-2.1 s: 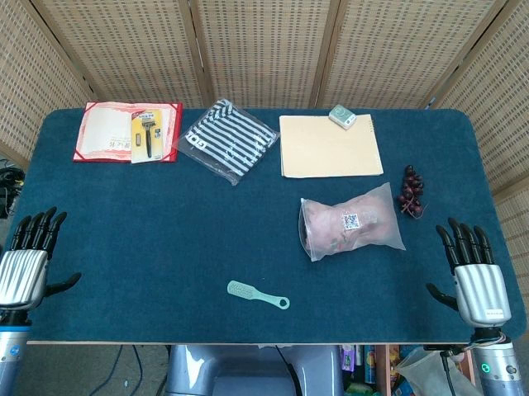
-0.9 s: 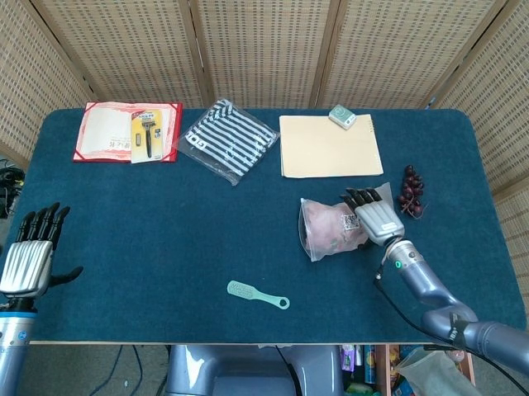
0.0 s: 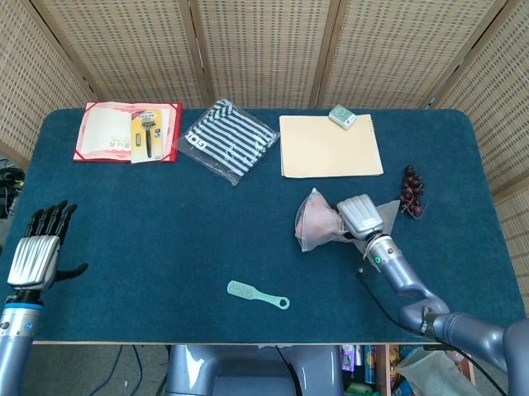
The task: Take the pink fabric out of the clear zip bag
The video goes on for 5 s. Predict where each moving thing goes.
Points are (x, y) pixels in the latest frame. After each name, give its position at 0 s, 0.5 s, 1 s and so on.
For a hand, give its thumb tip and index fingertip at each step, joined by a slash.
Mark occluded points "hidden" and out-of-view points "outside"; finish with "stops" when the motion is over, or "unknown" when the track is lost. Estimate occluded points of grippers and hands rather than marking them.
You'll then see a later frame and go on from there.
pink fabric: (336, 222) (279, 210) (248, 209) (249, 207) (253, 207) (256, 207) (257, 206) (259, 206) (262, 212) (258, 222) (258, 223)
clear zip bag: (345, 224) (290, 211) (259, 211) (260, 211) (265, 210) (270, 210) (272, 210) (274, 210) (276, 215) (268, 228) (268, 230)
left hand: (88, 265)/(76, 205) (132, 233)/(133, 171) (189, 229)/(195, 196) (201, 228)/(208, 198) (219, 229)/(223, 197) (224, 229)/(228, 197) (228, 228)/(232, 198) (230, 223)/(233, 200) (230, 223)/(232, 203) (224, 224)/(228, 205) (225, 222)/(231, 203)
right hand: (345, 236)/(334, 210) (298, 224)/(281, 194) (263, 223)/(248, 193) (263, 221)/(250, 191) (267, 220)/(254, 190) (270, 220)/(258, 190) (271, 220)/(259, 190) (273, 220)/(261, 190) (278, 226)/(268, 195) (293, 240)/(281, 204) (320, 246)/(298, 203)

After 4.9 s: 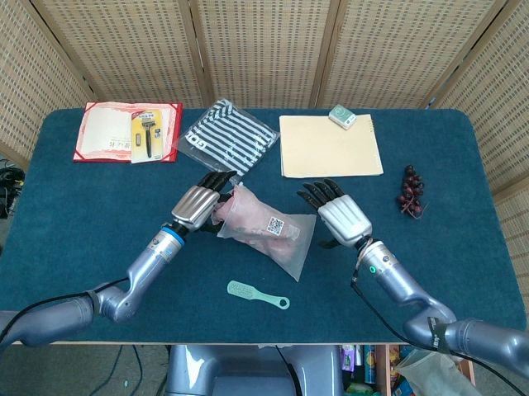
pink fabric: (257, 224) (260, 222) (260, 222) (260, 222) (260, 222) (258, 221) (257, 222) (257, 223) (253, 219) (227, 205) (175, 185)
clear zip bag: (268, 230) (269, 229) (269, 229) (269, 229) (269, 228) (267, 226) (265, 226) (265, 226) (266, 223) (284, 217) (329, 209)
left hand: (224, 223)/(230, 204) (228, 219)/(234, 200) (228, 220)/(234, 201) (229, 220)/(236, 202) (229, 221)/(236, 202) (227, 221)/(235, 202) (226, 221)/(233, 202) (226, 221)/(233, 203) (220, 215)/(226, 196) (194, 203)/(197, 182) (146, 192)/(147, 172)
right hand: (320, 244)/(298, 193) (321, 255)/(302, 243) (295, 265)/(279, 258) (287, 263)/(273, 259) (278, 260)/(266, 259) (277, 259)/(266, 261) (276, 258)/(268, 263) (276, 258)/(270, 263) (282, 256)/(275, 261) (306, 248)/(299, 253) (350, 235)/(343, 240)

